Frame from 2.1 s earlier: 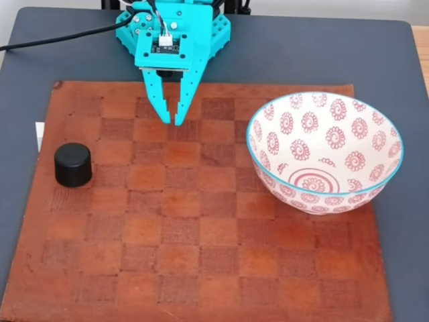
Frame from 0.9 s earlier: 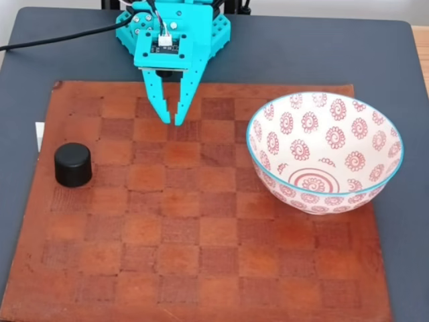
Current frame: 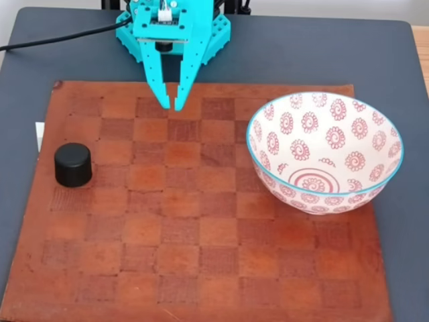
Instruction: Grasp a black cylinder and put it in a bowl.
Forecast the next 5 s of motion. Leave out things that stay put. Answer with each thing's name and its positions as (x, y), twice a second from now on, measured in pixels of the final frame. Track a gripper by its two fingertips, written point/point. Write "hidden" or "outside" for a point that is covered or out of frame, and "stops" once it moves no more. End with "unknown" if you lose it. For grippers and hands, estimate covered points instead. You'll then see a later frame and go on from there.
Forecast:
turquoise gripper: (167, 108)/(178, 110) (166, 89)/(178, 91) (164, 77)/(176, 79) (124, 90)/(152, 91) (70, 116)/(113, 118) (43, 141)/(108, 146) (42, 159)/(105, 164) (37, 168)/(95, 173) (50, 172)/(87, 174) (57, 171)/(88, 171) (65, 153)/(98, 155)

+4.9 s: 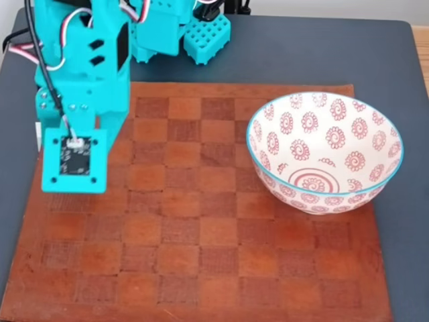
black cylinder: hidden (135, 114) (227, 98) (306, 96) (335, 119) (351, 134) (336, 153) (322, 172) (316, 179) stops
turquoise gripper: (58, 158)/(90, 160) (111, 121)/(148, 121) (204, 107)/(241, 103) (282, 108)/(322, 101) (312, 132)/(352, 121) (329, 150)/(365, 132) (325, 142)/(351, 131) (321, 135)/(337, 130) (287, 114)/(298, 112) (231, 95)/(243, 95) (182, 94)/(194, 96)

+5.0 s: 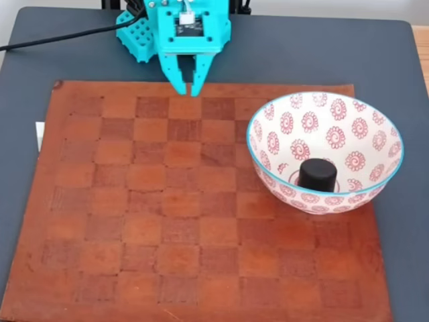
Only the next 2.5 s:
turquoise gripper: (182, 94)/(194, 96) (180, 94)/(192, 96) (180, 112)/(192, 114) (180, 119)/(191, 121) (178, 123)/(189, 125) (178, 123)/(189, 125)

